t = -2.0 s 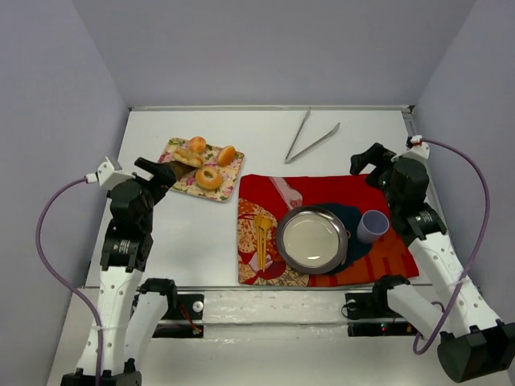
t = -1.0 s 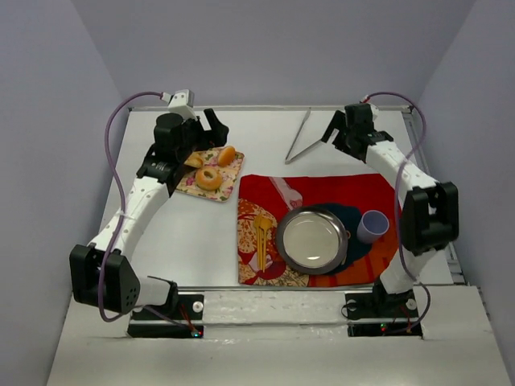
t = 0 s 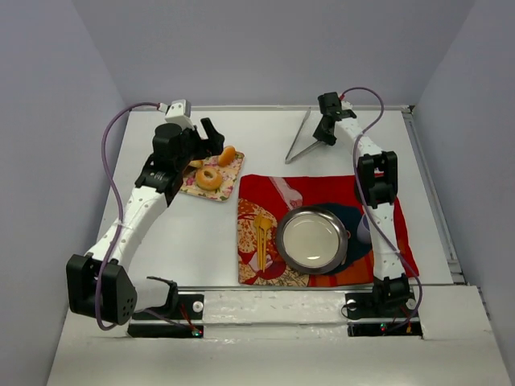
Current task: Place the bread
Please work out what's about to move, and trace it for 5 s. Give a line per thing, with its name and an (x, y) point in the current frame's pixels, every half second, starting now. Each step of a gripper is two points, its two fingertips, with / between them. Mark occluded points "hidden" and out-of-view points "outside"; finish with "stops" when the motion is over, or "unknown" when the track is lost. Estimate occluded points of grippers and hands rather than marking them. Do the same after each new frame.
metal tongs: (308, 138) (308, 142) (302, 110) (283, 135) (283, 138) (283, 141) (282, 143) (282, 147) (271, 147) (243, 152) (215, 191)
robot's left gripper: (198, 140)/(223, 137) (210, 153)/(233, 152) (249, 164)/(264, 176) (275, 169)/(283, 189) (285, 168)/(293, 187) (295, 161)/(305, 178) (294, 154)/(304, 168) (290, 157)/(299, 169) (275, 159)/(283, 168) (244, 160)/(257, 161) (212, 203)/(228, 199)
robot's right gripper: (320, 140)/(327, 143) (320, 141)/(320, 141) (300, 104)/(300, 104) (275, 125)/(275, 125) (275, 124)/(275, 124) (268, 128)/(268, 128) (270, 129)/(270, 129) (270, 133)/(269, 133) (281, 136)/(279, 133) (325, 119)/(331, 120) (346, 151)/(367, 161)

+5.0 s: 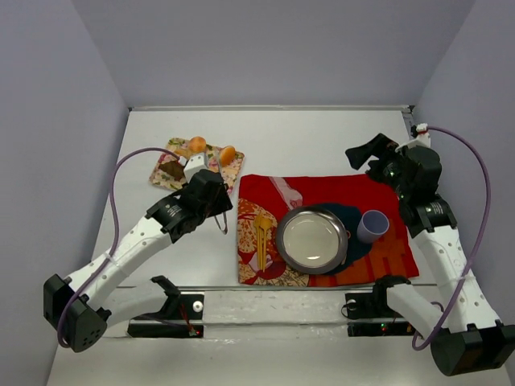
metal tongs: (215, 191) (214, 195) (216, 192) (215, 193) (214, 194) (214, 192) (216, 182) (274, 214) (297, 243) (300, 250) (299, 253)
ring-shaped bagel: hidden hidden hidden hidden hidden hidden (216, 166) (285, 200) (311, 232) (314, 240) (311, 243)
robot's left gripper: (212, 204)/(228, 199) (208, 213)/(226, 208) (203, 212)/(224, 208) (202, 210)/(225, 208) (208, 205)/(222, 203) (208, 205)/(222, 203) (210, 201)/(225, 198) (256, 214)/(271, 216) (288, 252)/(302, 259) (287, 254)/(301, 261) (281, 263)/(299, 273)
robot's right gripper: (346, 151)/(367, 161) (347, 159)/(370, 167) (345, 160)/(368, 168) (345, 162)/(368, 170) (345, 162)/(368, 170) (347, 163)/(370, 171) (348, 162)/(372, 170) (354, 160)/(378, 170) (358, 161)/(382, 171) (362, 162)/(386, 172) (365, 161)/(389, 172)

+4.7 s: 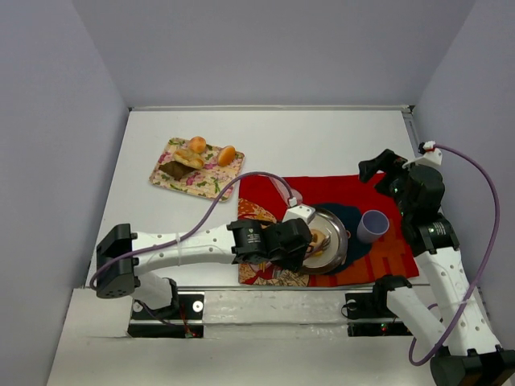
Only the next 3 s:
metal tongs: (300, 252) (298, 254) (296, 254) (292, 211) (275, 128) (265, 123) (269, 130)
robot's left gripper: (287, 257)/(301, 264) (282, 262)/(300, 273) (286, 250)/(305, 260) (285, 224)/(300, 230) (266, 124)/(280, 124) (261, 129)/(273, 129) (257, 134)/(279, 134)
robot's right gripper: (362, 162)/(386, 172) (365, 161)/(390, 172) (365, 161)/(390, 172) (366, 161)/(390, 172) (366, 161)/(391, 172) (374, 159)/(399, 173) (371, 160)/(396, 173)

